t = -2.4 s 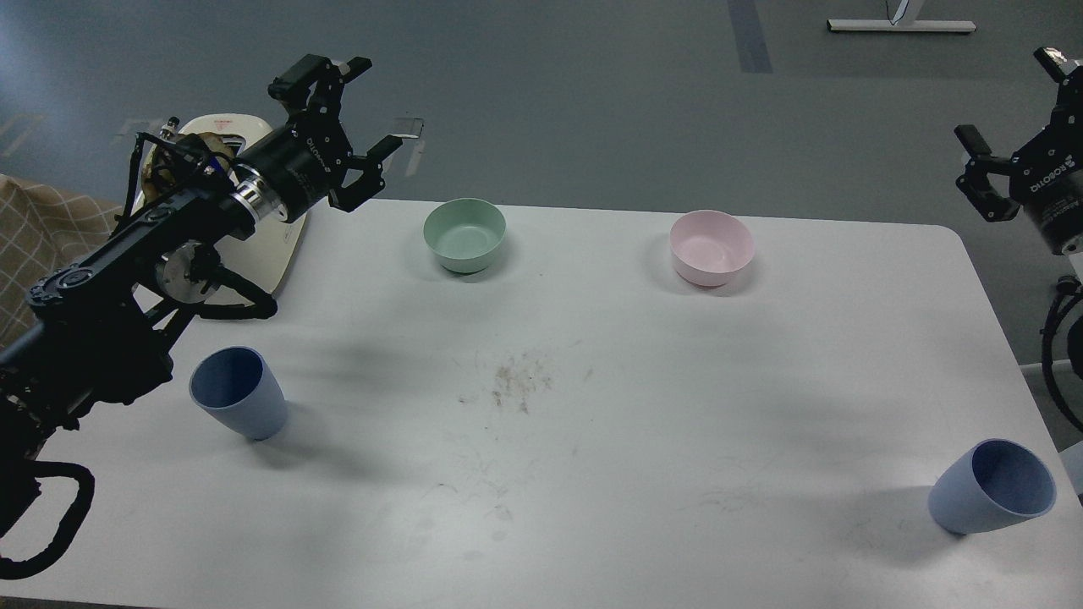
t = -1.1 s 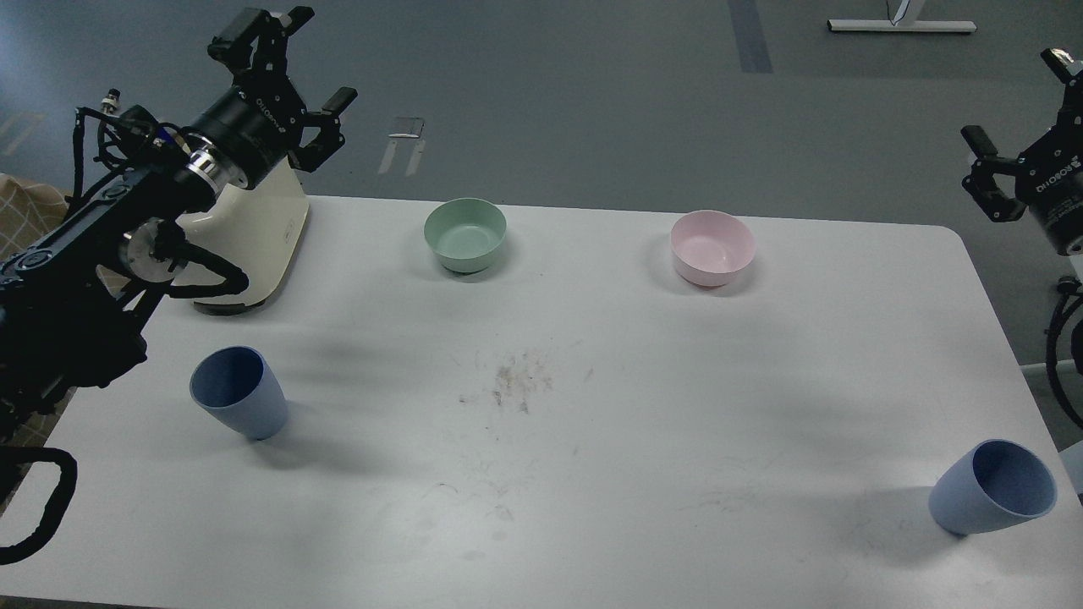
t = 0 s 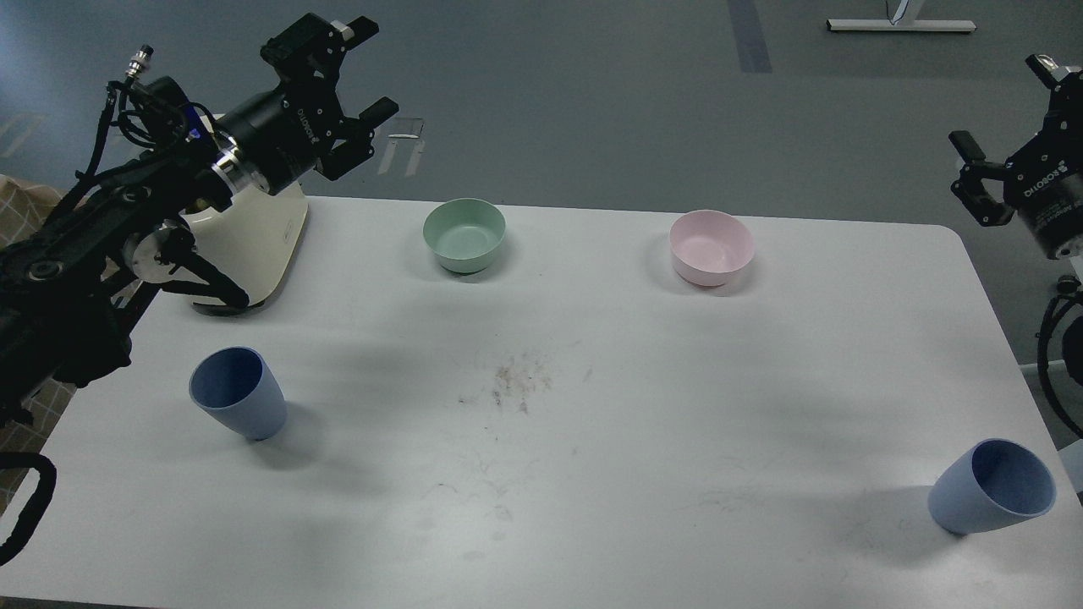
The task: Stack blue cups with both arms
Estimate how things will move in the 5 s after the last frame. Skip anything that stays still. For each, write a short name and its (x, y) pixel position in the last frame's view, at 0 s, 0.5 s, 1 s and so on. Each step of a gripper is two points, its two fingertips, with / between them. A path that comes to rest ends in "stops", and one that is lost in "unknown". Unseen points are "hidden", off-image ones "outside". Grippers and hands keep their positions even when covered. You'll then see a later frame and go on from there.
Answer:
blue cup: (239, 394) (239, 394) (239, 394) (239, 394) (239, 394) (239, 394) (256, 393) (360, 282) (461, 279) (545, 329) (624, 378)
robot's left gripper: (372, 27)/(392, 101) (356, 43)/(347, 100) (239, 168)/(189, 172) (197, 356)/(141, 334) (230, 374)/(179, 356) (252, 372)/(220, 361) (234, 367)/(234, 367) (301, 273)/(301, 273) (553, 232)/(553, 232) (629, 323)/(629, 323) (615, 347)/(615, 347)
robot's right gripper: (1036, 58)/(961, 128) (1033, 56)/(957, 126) (1023, 50)/(948, 121) (1006, 52)/(932, 122) (1004, 58)/(930, 127) (1005, 60)/(931, 129) (1006, 60)/(933, 129) outside/(960, 63) outside outside outside

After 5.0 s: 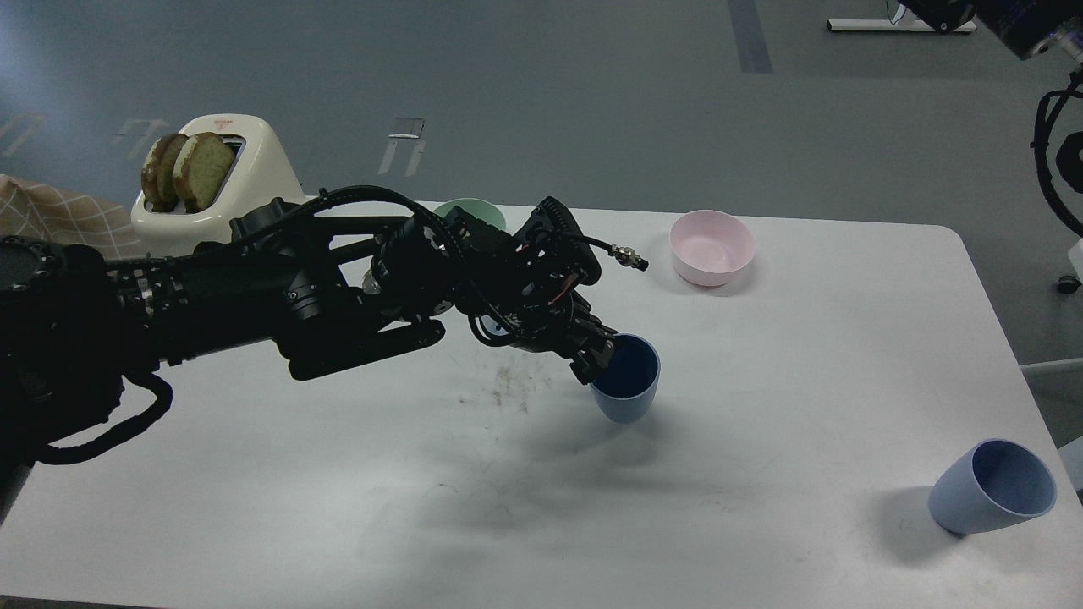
blue cup: (992, 487) (992, 487) (992, 487) (992, 487) (992, 487) (992, 487) (989, 487) (965, 417) (907, 311) (741, 286) (672, 305)
robot's left gripper: (616, 347)/(616, 347) (621, 371)/(602, 338) (620, 285)/(580, 239) (533, 16)/(489, 45) (495, 8)/(484, 75) (512, 26)/(501, 91) (495, 22)/(486, 87) (495, 20)/(485, 85) (473, 11)/(465, 77) (423, 0)/(415, 65) (428, 4)/(419, 68)
robot's right gripper: outside outside outside (1005, 79)/(1018, 132) (1058, 408)/outside (1034, 474)/outside (1016, 487)/(1019, 486) (1012, 471)/(1012, 471) (929, 289)/(929, 289) (733, 227)/(733, 227) (668, 286)/(668, 286)

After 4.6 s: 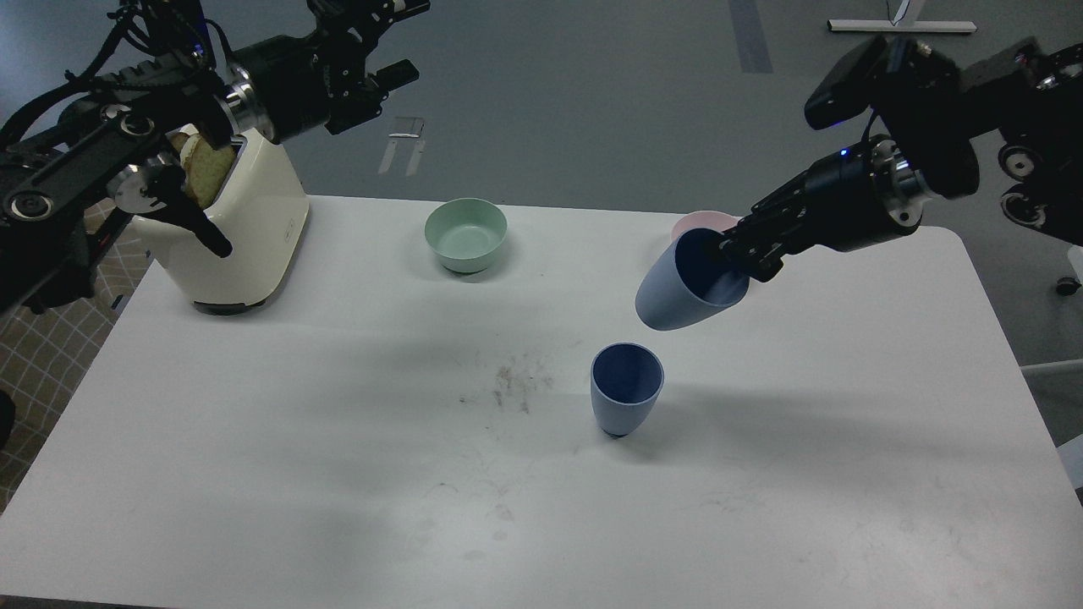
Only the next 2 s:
blue cup: (692, 281) (664, 315) (638, 348) (631, 365) (624, 364)
robot's right gripper: (706, 258)/(706, 258) (660, 300)/(660, 300) (653, 317)/(653, 317) (654, 341)/(666, 323) (652, 304)/(692, 256)

